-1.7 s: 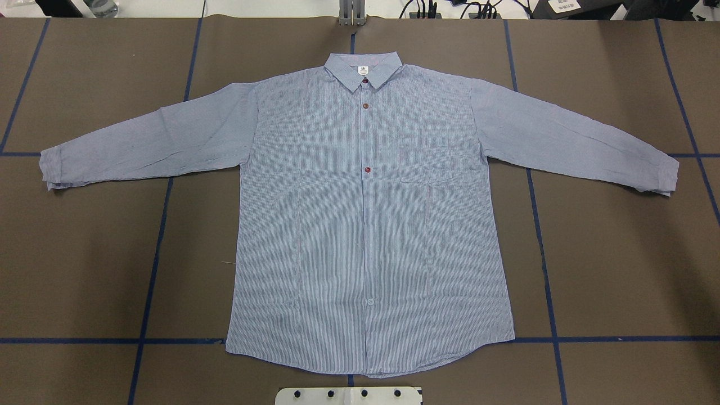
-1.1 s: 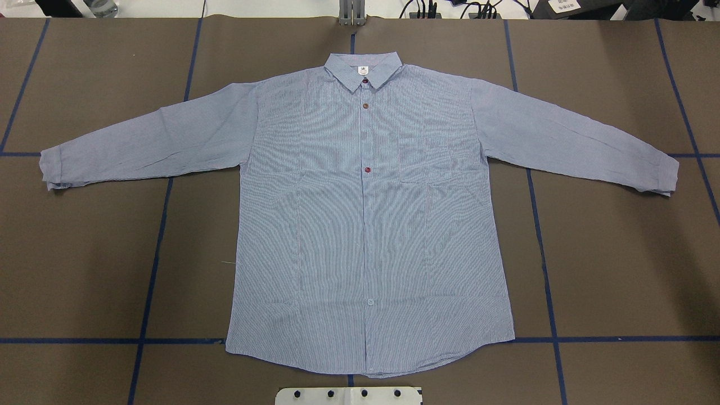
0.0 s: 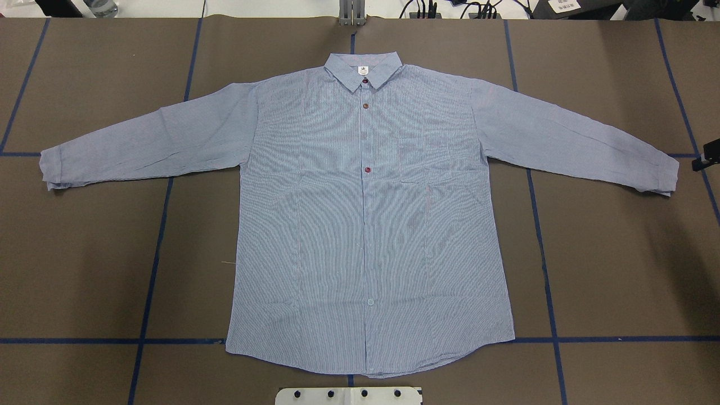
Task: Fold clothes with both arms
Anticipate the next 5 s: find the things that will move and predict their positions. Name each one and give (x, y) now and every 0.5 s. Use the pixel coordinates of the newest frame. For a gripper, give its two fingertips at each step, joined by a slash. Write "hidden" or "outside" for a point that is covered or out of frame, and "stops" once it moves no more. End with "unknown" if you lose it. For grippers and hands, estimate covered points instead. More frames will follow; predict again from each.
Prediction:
blue striped shirt: (366, 206) (366, 206) (366, 206) (365, 206) (365, 206) (364, 206) (359, 206) (352, 209) (347, 211) stops
robot's right gripper: (692, 168)/outside (656, 176)/(690, 191) (652, 178)/(682, 191) (652, 182)/(675, 192) (653, 184)/(671, 193) (654, 180)/(655, 181) (595, 144)/(596, 145) (454, 122)/(455, 123) (360, 105)/(362, 106) (323, 113)/(324, 114) (307, 114)/(326, 125)

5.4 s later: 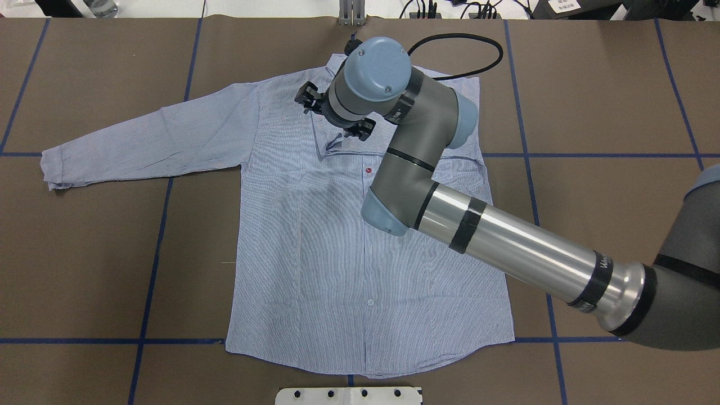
blue striped shirt: (347, 211) (347, 211) (347, 211) (347, 211) (347, 211) (347, 211) (348, 211) (348, 211) (351, 212) (358, 214) (365, 219)
robot's left gripper: outside outside outside/(16, 151) (17, 172)/(44, 161) (39, 180)/(60, 168) (45, 186)/(63, 176) (48, 186)/(61, 179) (58, 183)/(59, 183) (98, 151)/(98, 151) (170, 99)/(170, 99) (300, 105)/(300, 105)
robot's right gripper: (309, 111)/(344, 132) (376, 126)/(411, 148) (428, 123)/(462, 148) (439, 126)/(473, 151) (441, 127)/(475, 152) (441, 127)/(476, 152) (441, 127)/(475, 152) (440, 127)/(474, 152) (444, 121)/(479, 146) (486, 94)/(519, 122) (556, 88)/(591, 111)

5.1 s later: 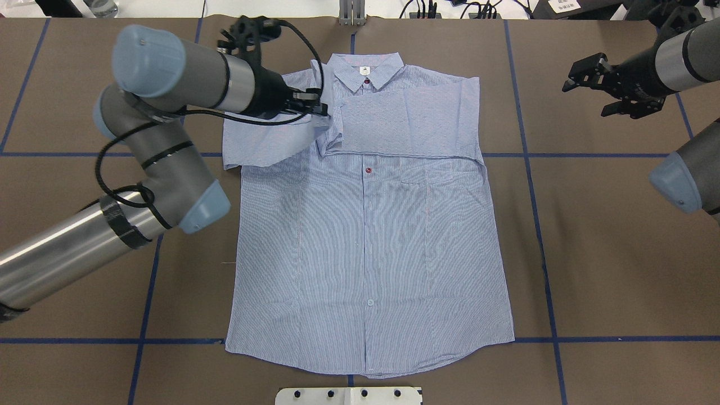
robot's left gripper: (325, 111)/(326, 111) (377, 113)/(377, 113) (400, 126)/(400, 126) (413, 136)/(428, 134) (397, 145)/(437, 136) (290, 183)/(326, 180) (195, 203)/(224, 203) (183, 207)/(213, 207) stops
robot's right gripper: (566, 88)/(601, 111) (581, 88)/(617, 111) (583, 88)/(619, 110) (584, 90)/(621, 112) (562, 106)/(598, 129) (495, 191)/(528, 220) (483, 289)/(518, 317) (493, 309)/(526, 339) (494, 324)/(523, 355) stops

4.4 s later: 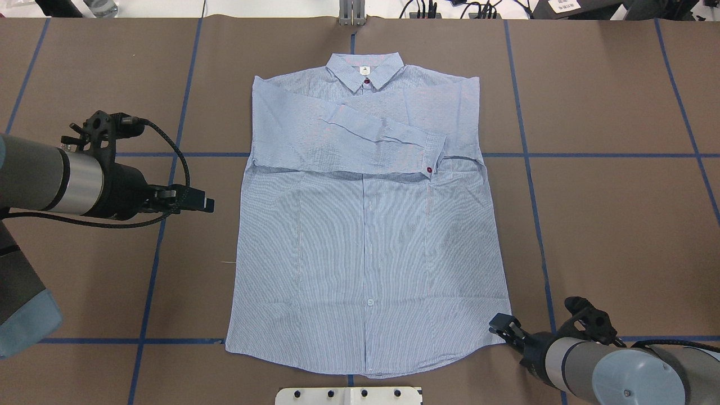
robot's left gripper: (182, 207)/(212, 206) (182, 207)/(213, 206) (183, 208)/(213, 207) (183, 208)/(213, 207) (183, 209)/(214, 206) (196, 244)/(227, 230) (207, 311)/(238, 295) (215, 353)/(242, 338) (217, 357)/(243, 343) (222, 355)/(247, 342) (222, 353)/(246, 340)
robot's right gripper: (493, 328)/(521, 358) (494, 328)/(521, 356) (496, 326)/(520, 352) (498, 325)/(517, 345) (507, 329)/(507, 329) (507, 318)/(508, 319) stops

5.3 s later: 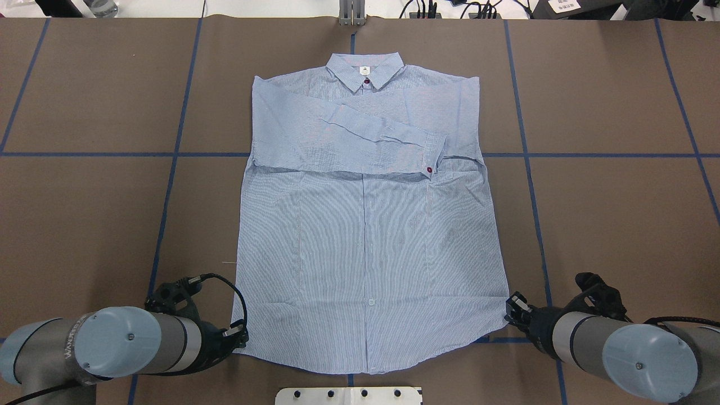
blue striped shirt: (368, 222) (368, 222) (368, 223) (369, 222) (368, 191) (367, 164) (365, 151) (364, 143) (365, 139) stops
robot's left gripper: (223, 352)/(244, 340) (234, 343)/(235, 343) (235, 339)/(235, 339) (227, 318)/(228, 318) (228, 251)/(228, 250) (230, 187)/(230, 187) (220, 135)/(221, 134) (228, 107)/(228, 107) (243, 88)/(243, 88) (254, 75)/(254, 75) (257, 74)/(257, 74)
robot's right gripper: (508, 316)/(509, 316) (508, 316)/(509, 316) (505, 321)/(506, 322) (513, 321)/(513, 322) (505, 271)/(505, 272) (499, 198)/(500, 199) (509, 160)/(510, 161) (498, 131)/(499, 132) (489, 99)/(489, 100) (484, 82)/(485, 83) (478, 81)/(478, 82)

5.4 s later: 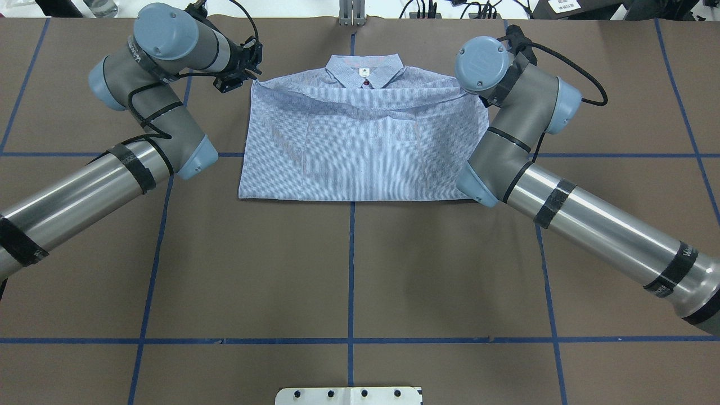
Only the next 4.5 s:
blue striped shirt: (366, 135) (366, 135) (366, 135) (366, 135) (366, 135) (366, 135) (366, 135) (365, 135) (373, 164) (384, 240)
robot's left gripper: (255, 76)/(257, 73) (244, 68)/(252, 59) (231, 67)/(240, 58) (221, 72)/(240, 54) (220, 71)/(241, 51) (221, 71)/(242, 51) (221, 69)/(242, 48) (220, 68)/(241, 48) (225, 65)/(246, 44) (245, 84)/(265, 62)
robot's right gripper: (476, 81)/(477, 82) (472, 49)/(480, 67) (482, 77)/(497, 109) (487, 144)/(504, 175) (483, 171)/(500, 199) (480, 175)/(495, 200) (482, 181)/(491, 196) (484, 188)/(485, 188) (470, 240)/(470, 240) (434, 373)/(435, 374)

